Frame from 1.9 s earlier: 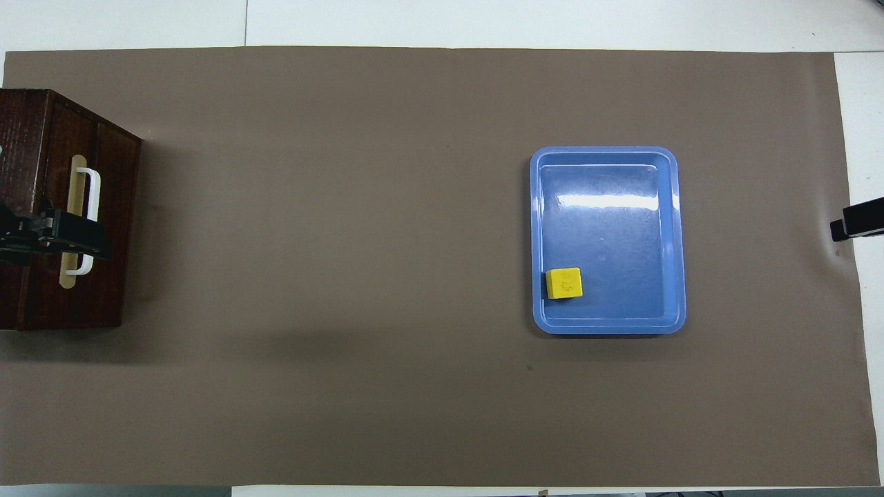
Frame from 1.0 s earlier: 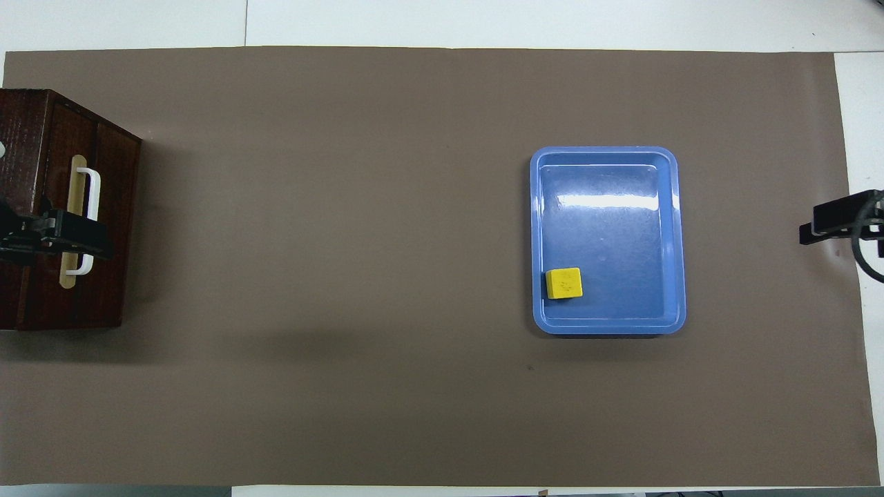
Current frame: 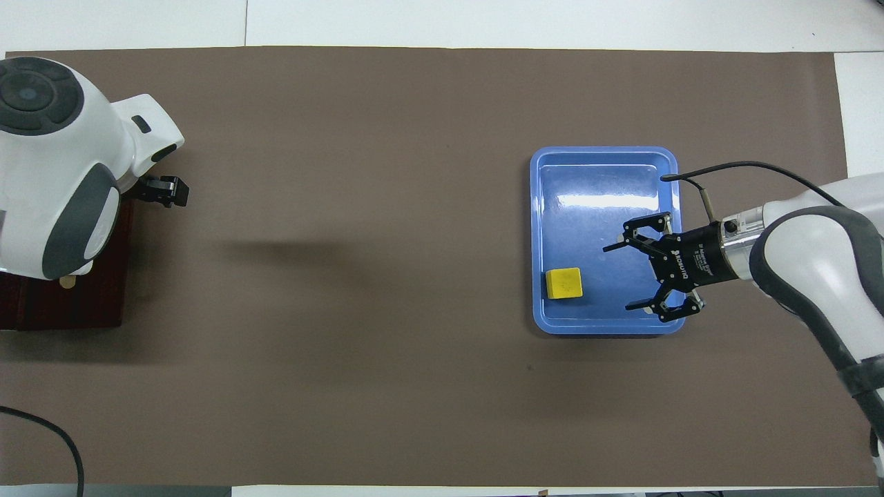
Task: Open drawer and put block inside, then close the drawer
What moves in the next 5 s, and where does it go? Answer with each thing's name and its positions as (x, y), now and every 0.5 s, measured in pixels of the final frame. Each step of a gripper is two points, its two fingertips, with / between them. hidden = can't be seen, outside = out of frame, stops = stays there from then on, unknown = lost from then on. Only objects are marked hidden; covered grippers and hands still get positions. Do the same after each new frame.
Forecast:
yellow block: (564, 283) (564, 283) (564, 283) (564, 283) (564, 283) (564, 283) (564, 281) (565, 262) (556, 209) (543, 211) (476, 220)
wooden drawer with white handle: (58, 217) (58, 217) (58, 217) (58, 217) (58, 217) (75, 217) (89, 217) (96, 217) stops
robot's left gripper: (162, 199)/(92, 188) (132, 193)/(63, 180) (131, 210)/(65, 197) (141, 222)/(78, 209) (150, 223)/(87, 209) (179, 224)/(119, 207) (207, 227)/(149, 209) (217, 230)/(160, 211) (217, 229)/(159, 211) (208, 212)/(140, 197) (242, 197)/(179, 226)
robot's right gripper: (625, 302)/(604, 250) (592, 302)/(578, 253) (584, 295)/(573, 246) (582, 301)/(570, 253) (578, 307)/(567, 258) (577, 305)/(567, 260) (571, 296)/(565, 267) (578, 255)/(573, 224) (561, 226)/(555, 189) (551, 228)/(544, 190) (496, 237)/(491, 199)

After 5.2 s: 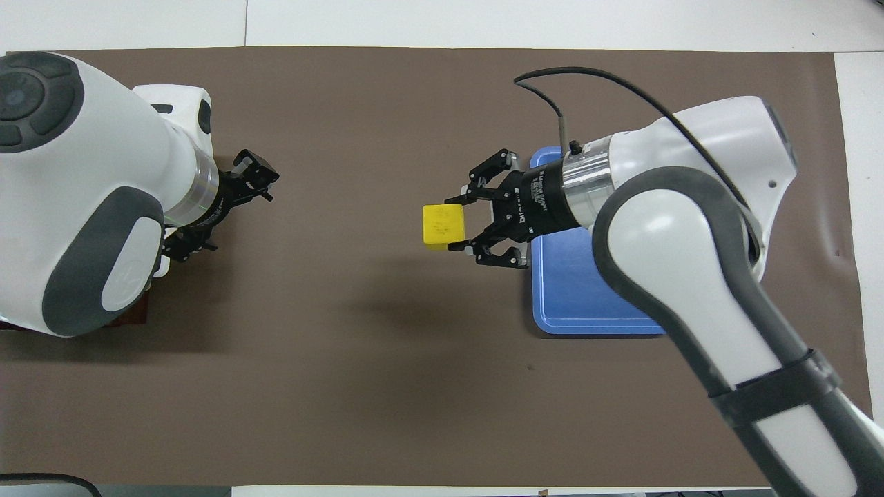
yellow block: (443, 225) (407, 239) (387, 239) (382, 234) (383, 231) (384, 229) (384, 229) (384, 229) (384, 229) (381, 233) (378, 233)
robot's left gripper: (260, 195)/(207, 239) (259, 173)/(254, 241) (290, 183)/(301, 250) (321, 199)/(328, 266) (350, 212)/(356, 280) (364, 205)/(370, 273) (379, 195)/(384, 262) (370, 204)/(374, 271) (369, 211)/(373, 268) (368, 217)/(371, 256) (365, 215)/(368, 255)
robot's right gripper: (454, 244)/(450, 206) (410, 261)/(407, 222) (392, 260)/(390, 220) (388, 253)/(388, 213) stops

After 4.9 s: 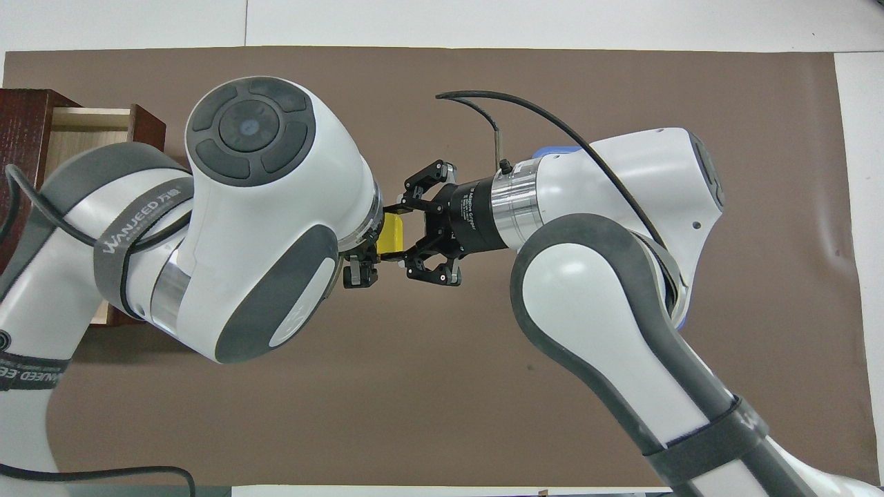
yellow block: (381, 233) (360, 231) (240, 219) (118, 210) (83, 202) (79, 204) (95, 217) stops
robot's left gripper: (366, 216)/(368, 255) (349, 213)/(351, 252) (227, 202)/(223, 241) (97, 190)/(87, 228) (67, 182)/(58, 219) (81, 189)/(74, 223) (97, 206)/(91, 238) (97, 205)/(92, 243) (61, 180)/(53, 240) (123, 170)/(114, 233) (168, 188)/(161, 245)
robot's right gripper: (385, 255)/(384, 215) (398, 255)/(403, 186) (560, 215)/(546, 146) (706, 231)/(653, 187) (818, 220)/(740, 220) (878, 263)/(796, 272) (875, 255)/(793, 258) (864, 237)/(784, 238) stops

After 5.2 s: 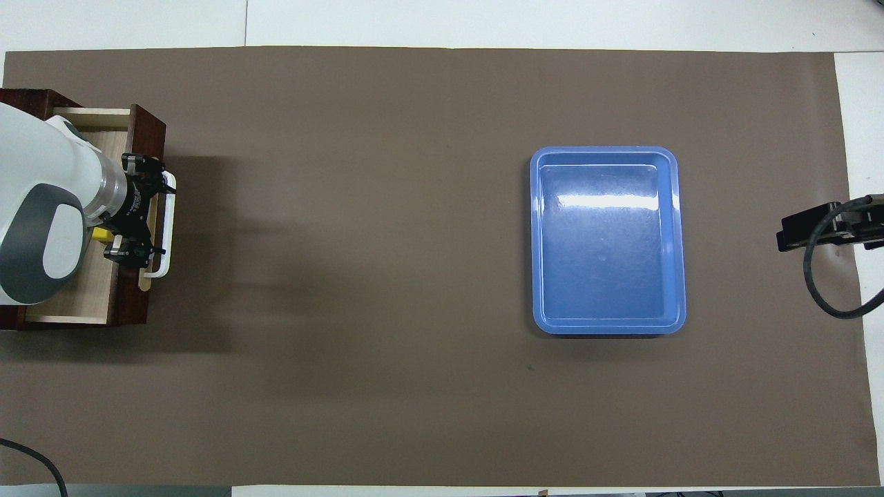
wooden drawer with white handle: (98, 217) (89, 217) (72, 217) (58, 217) stops
robot's left gripper: (162, 192)/(154, 248) (124, 191)/(115, 247) (66, 189)/(57, 247) (55, 187)/(47, 244) (34, 177)/(15, 241) (36, 190)/outside (58, 206)/outside (80, 220)/(9, 241) (88, 237)/(12, 249) (100, 239)/(25, 249) (96, 240)/(20, 249)

